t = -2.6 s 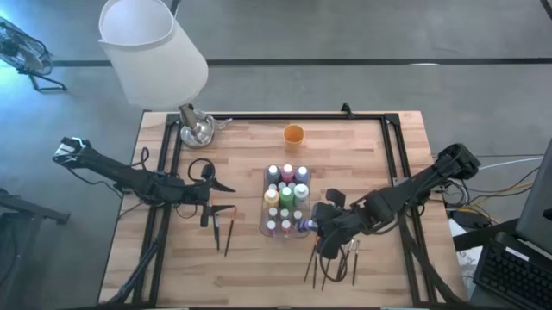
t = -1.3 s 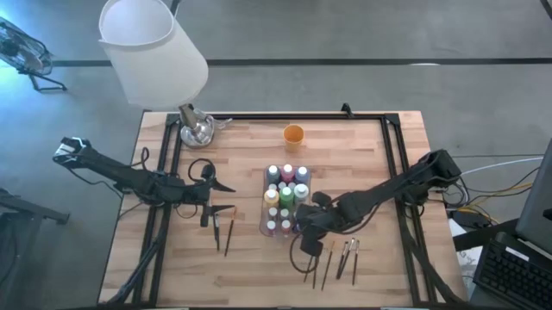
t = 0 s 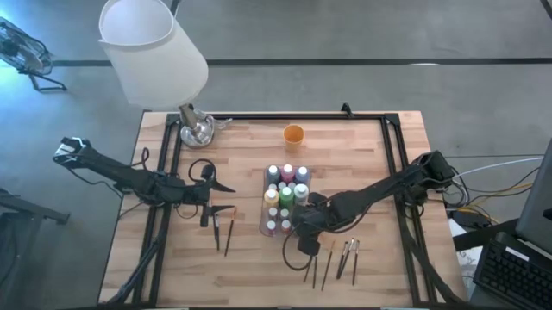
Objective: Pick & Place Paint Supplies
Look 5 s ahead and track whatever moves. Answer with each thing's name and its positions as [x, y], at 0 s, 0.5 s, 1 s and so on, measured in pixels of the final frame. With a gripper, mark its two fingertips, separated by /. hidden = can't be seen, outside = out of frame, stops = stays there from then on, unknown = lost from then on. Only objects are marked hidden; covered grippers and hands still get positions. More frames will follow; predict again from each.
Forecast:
robot's right gripper: [299, 232]/[302, 222] [307, 237]/[308, 228] [332, 247]/[334, 241] [340, 233]/[344, 225] [345, 229]/[354, 219] [359, 230]/[368, 223] [359, 232]/[367, 227] [354, 237]/[363, 233] stops

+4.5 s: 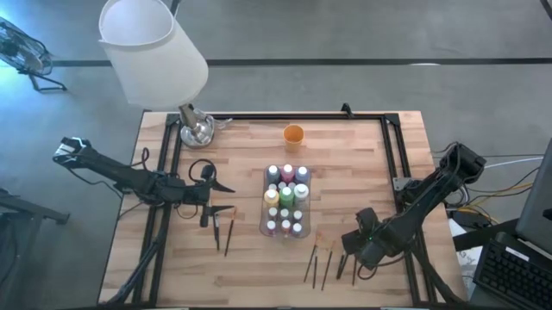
black-handled paintbrush: [355, 262] [355, 262] [355, 262] [355, 262] [355, 262] [355, 261] [355, 261] [358, 262] [363, 264] [367, 266] [372, 261]
robot's right gripper: [355, 237]/[364, 234] [355, 237]/[365, 233] [356, 239]/[365, 236] [355, 238]/[365, 235] [353, 240]/[361, 238] [353, 244]/[362, 241] [355, 242]/[362, 240] [358, 245]/[363, 243] [358, 246]/[364, 244] [360, 246]/[360, 246] [364, 245]/[364, 244]

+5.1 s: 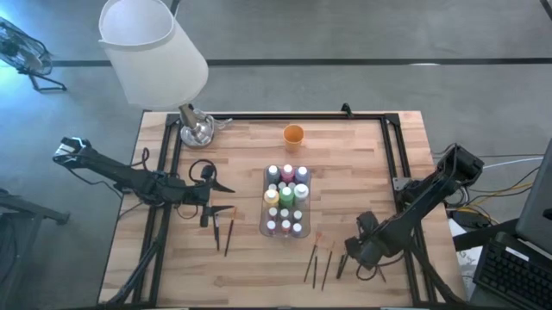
black-handled paintbrush: [373, 260] hidden hidden hidden [354, 156] [330, 140] [310, 129] [303, 129] [297, 128] [294, 130] [293, 132]
robot's right gripper: [365, 241]/[365, 241] [362, 224]/[363, 224] [355, 195]/[355, 195] [351, 168]/[351, 168] [338, 140]/[338, 140] [317, 123]/[317, 123] [303, 119]/[303, 119] [297, 111]/[297, 111] [292, 115]/[292, 115] [290, 121]/[290, 121] [290, 124]/[290, 124]

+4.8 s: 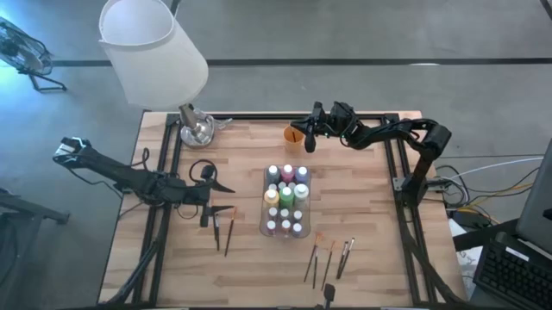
robot's right gripper: [290, 123]/[290, 123] [290, 125]/[290, 125] [288, 127]/[290, 122] [306, 128]/[308, 120] [324, 150]/[325, 146] [344, 184]/[346, 182] [348, 194]/[350, 193] [353, 207]/[355, 206] [362, 228]/[364, 227] [354, 234]/[361, 231] [346, 240]/[354, 237]

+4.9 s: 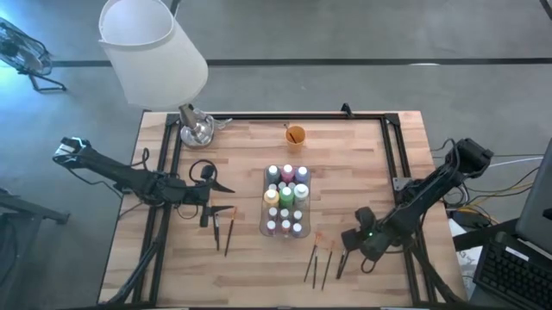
black-handled paintbrush: [346, 258] [345, 259] [351, 261] [361, 263] [366, 253] hidden [358, 220] hidden hidden hidden [321, 132]
robot's right gripper: [347, 239]/[355, 236] [346, 243]/[352, 241] [349, 243]/[351, 242] [351, 241]/[351, 241] [353, 233]/[353, 233] [354, 222]/[354, 222] [347, 203]/[347, 203] [337, 183]/[337, 183] [332, 159]/[332, 159] [326, 133]/[326, 133] [323, 119]/[323, 119]

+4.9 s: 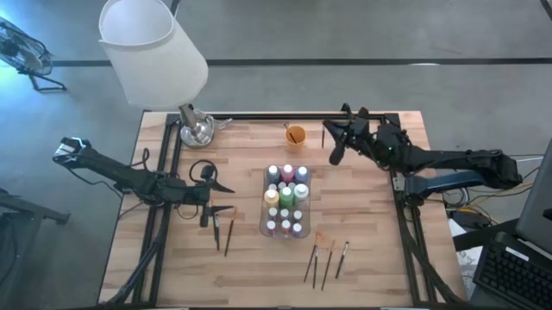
black-handled paintbrush: [323, 133] [310, 128] [301, 127] [298, 129] [295, 132] [296, 133] [296, 136] stops
robot's right gripper: [324, 121]/[324, 121] [312, 114]/[312, 114] [303, 112]/[303, 112] [295, 115]/[295, 115] [291, 122]/[291, 122] [291, 127]/[291, 127] [292, 129]/[292, 129] [292, 131]/[293, 128] [292, 122]/[296, 116] [310, 116]/[313, 110] [333, 144]/[335, 140]

